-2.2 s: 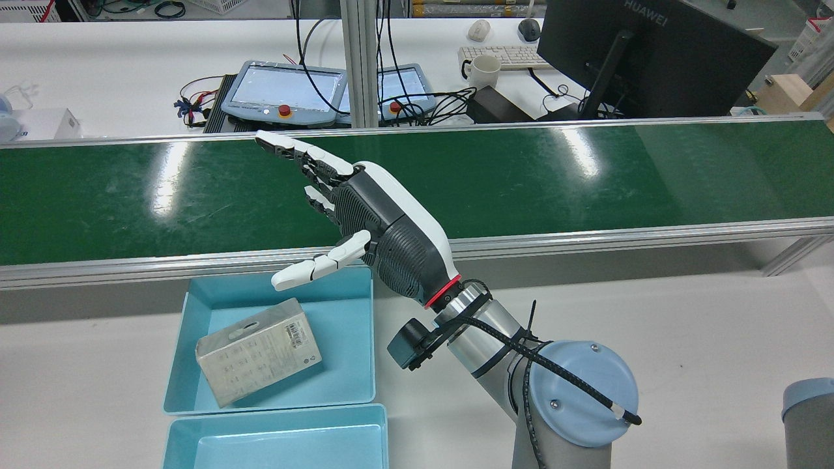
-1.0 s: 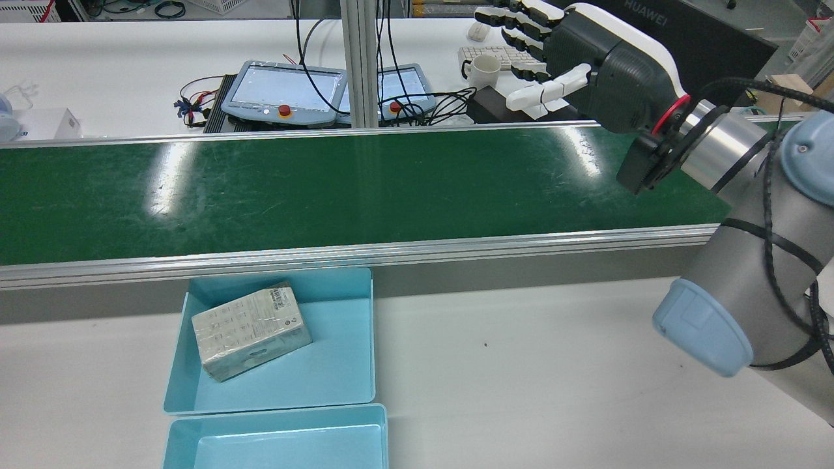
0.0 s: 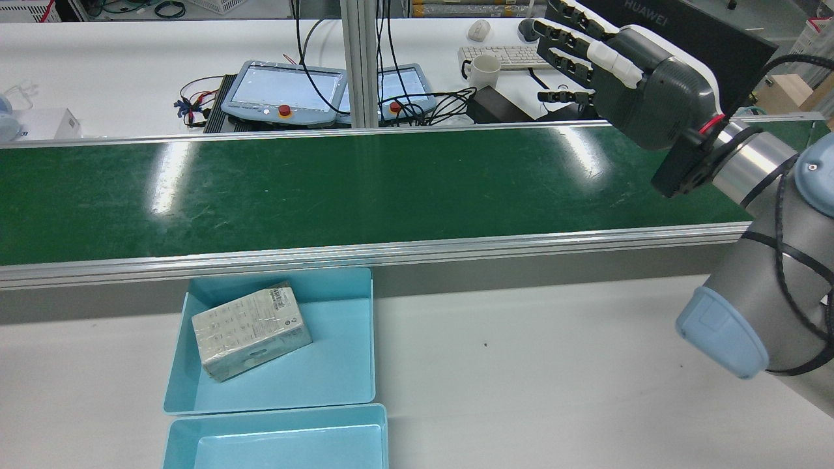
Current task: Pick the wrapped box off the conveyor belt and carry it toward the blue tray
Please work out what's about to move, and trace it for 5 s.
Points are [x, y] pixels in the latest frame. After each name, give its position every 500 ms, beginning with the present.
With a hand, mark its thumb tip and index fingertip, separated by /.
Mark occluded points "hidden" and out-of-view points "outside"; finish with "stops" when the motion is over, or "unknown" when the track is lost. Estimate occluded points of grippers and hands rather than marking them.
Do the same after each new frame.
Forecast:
plastic-wrapped white box: hidden hidden hidden hidden [8, 168] [18, 164] [30, 158] [45, 153] [64, 152] [85, 151] [110, 149]
five-fingered robot hand: [589, 51]/[550, 1] [580, 57]/[546, 3] [528, 52]/[501, 0] [512, 67]/[487, 12] [496, 82]/[473, 24] [496, 83]/[471, 27] [501, 78]/[473, 27] [502, 76]/[473, 30] [497, 79]/[470, 38] [494, 84]/[472, 47] [493, 85]/[485, 63]

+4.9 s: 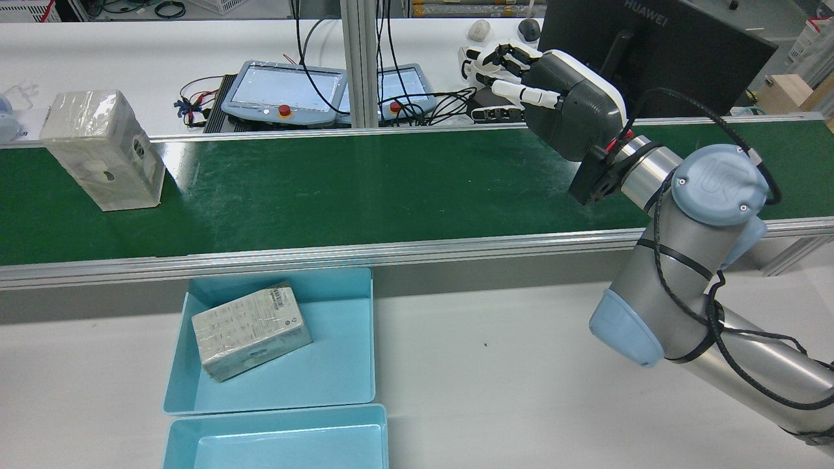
plastic-wrapped white box: [103, 150] [127, 149] [152, 147] [177, 147] [201, 146] [225, 145] [249, 144] [273, 143] [297, 142] [320, 141] [344, 140]
five-fingered robot hand: [494, 87]/[482, 61] [490, 81]/[492, 66] [486, 91]/[468, 37] [485, 93]/[469, 35] [490, 88]/[475, 50] [492, 95]/[475, 45] [489, 108]/[471, 35] [486, 115]/[471, 41] [484, 122]/[472, 46] [463, 133]/[451, 63] [430, 149]/[420, 81]

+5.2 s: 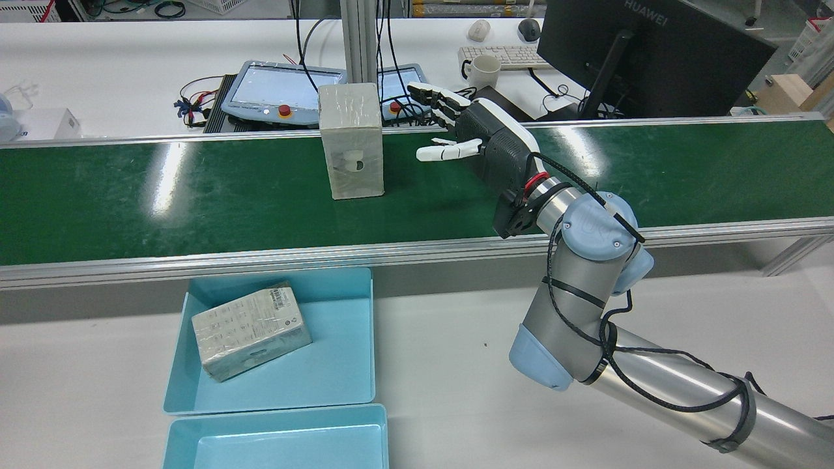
plastic-wrapped white box: [352, 139] [375, 139] [398, 138] [418, 138] [416, 143] [411, 126] [362, 162] [316, 235] [303, 312] [281, 365] [228, 418]
five-fingered robot hand: [418, 155]/[409, 86] [424, 146]/[416, 74] [430, 139]/[424, 71] [425, 137]/[422, 75] [408, 149]/[418, 90] [415, 104]/[412, 64] [369, 143]/[358, 89] [320, 238]/[302, 158] [300, 339]/[274, 242] [286, 398]/[250, 298] [253, 452]/[207, 346]

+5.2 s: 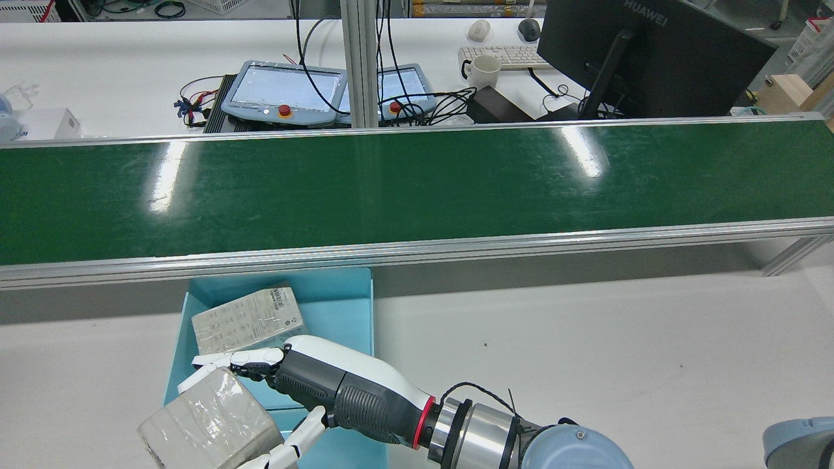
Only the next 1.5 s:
five-fingered robot hand: [242, 468]/[194, 361] [260, 468]/[180, 365] [327, 336]/[264, 243] [439, 145]/[404, 79]

